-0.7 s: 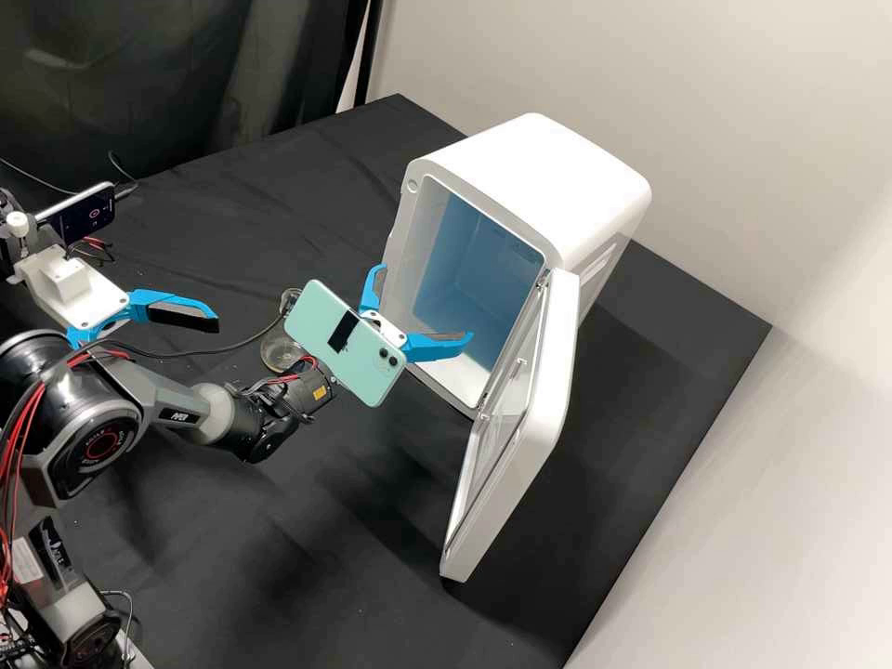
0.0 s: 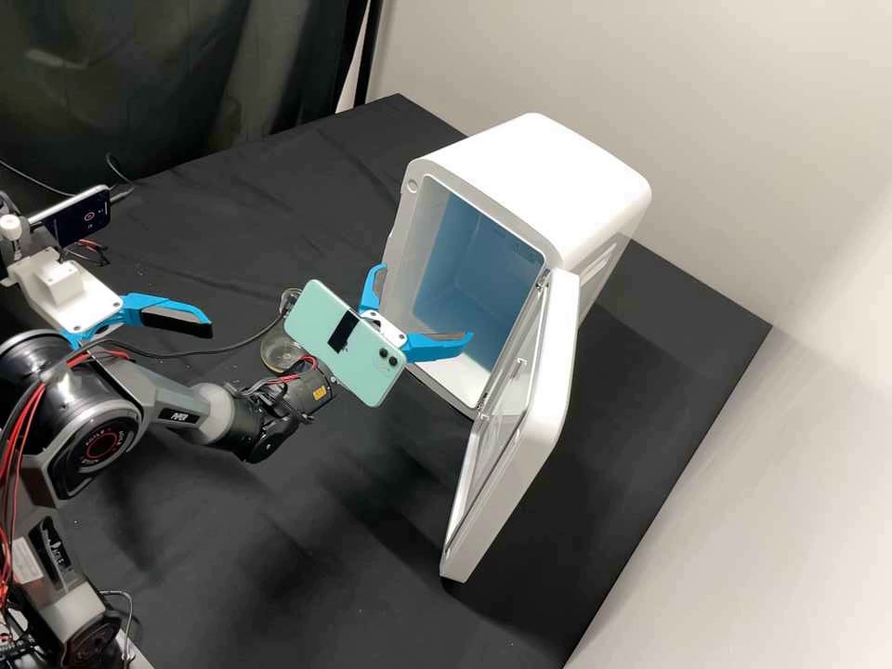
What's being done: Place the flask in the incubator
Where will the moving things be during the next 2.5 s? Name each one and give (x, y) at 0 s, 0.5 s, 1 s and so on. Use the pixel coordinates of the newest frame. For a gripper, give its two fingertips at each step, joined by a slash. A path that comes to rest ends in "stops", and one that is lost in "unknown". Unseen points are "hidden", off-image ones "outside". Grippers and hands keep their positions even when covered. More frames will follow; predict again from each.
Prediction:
left gripper: (212, 330)/(106, 404) (201, 310)/(98, 382) (203, 265)/(110, 338) (207, 239)/(127, 310) (212, 255)/(137, 322) (206, 282)/(123, 348)

